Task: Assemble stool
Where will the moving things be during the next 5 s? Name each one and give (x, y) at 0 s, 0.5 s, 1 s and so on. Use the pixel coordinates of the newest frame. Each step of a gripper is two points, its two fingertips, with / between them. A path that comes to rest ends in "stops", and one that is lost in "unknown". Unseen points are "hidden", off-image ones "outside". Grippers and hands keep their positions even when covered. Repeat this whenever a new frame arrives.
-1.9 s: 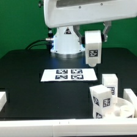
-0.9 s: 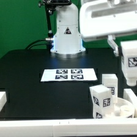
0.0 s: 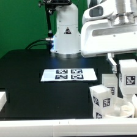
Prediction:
white stool leg: (129, 79) (129, 84) (129, 88) (129, 92) (129, 94) (129, 94) (129, 94) (129, 94) (129, 94) stops
gripper: (120, 72)/(135, 70) (123, 77)/outside (121, 79)/(136, 78) (120, 85)/(134, 83) (121, 88)/(135, 86) (115, 86)/outside (120, 86)/outside (118, 85)/outside (118, 90)/outside (125, 91)/outside (129, 90)/(136, 95)

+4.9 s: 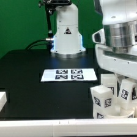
white stool leg: (128, 95) (130, 96) (131, 96) (131, 96) (131, 96) (131, 96) (131, 97) (131, 97) (130, 98) (129, 97) (127, 97)
white stool leg: (103, 100) (107, 101) (107, 101) (107, 101) (107, 101) (107, 101) (107, 102) (106, 102) (107, 102) (106, 101) (106, 100)
gripper: (127, 90)/(136, 94) (133, 90)/(136, 96) (131, 82)/outside (127, 77)/outside (129, 79)/outside (129, 83)/outside (129, 93)/outside (129, 94)/(134, 88) (124, 92)/(136, 90) (123, 91)/outside (127, 89)/outside

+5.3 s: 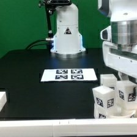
white stool leg: (105, 101) (108, 101) (107, 101) (107, 101) (106, 101) (106, 101) (106, 101) (104, 102) (103, 102) (103, 101) (104, 100)
white stool leg: (109, 89) (109, 88) (108, 88) (107, 89) (106, 89) (106, 89) (106, 89) (105, 89) (104, 89) (107, 89) (109, 89)
round white stool seat: (115, 111) (115, 110) (115, 111) (115, 111) (115, 111) (115, 111) (115, 111) (113, 111) (112, 111) (114, 111) (115, 111)
gripper: (128, 89)/outside (136, 90)/(134, 95) (135, 86)/(136, 94) (129, 77)/outside (124, 72)/outside (121, 77)/outside (118, 90)/outside (115, 93)/outside (120, 90)/(134, 90) (124, 89)/(136, 92) (128, 87)/(135, 92)

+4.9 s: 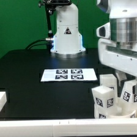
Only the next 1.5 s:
white stool leg: (104, 101) (103, 100) (103, 98) (103, 98)
white stool leg: (109, 89) (109, 88) (110, 88) (111, 87)
gripper: (126, 87)/(136, 92) (131, 88)/(132, 93) (135, 88)/(132, 93) (135, 89)/(130, 93)

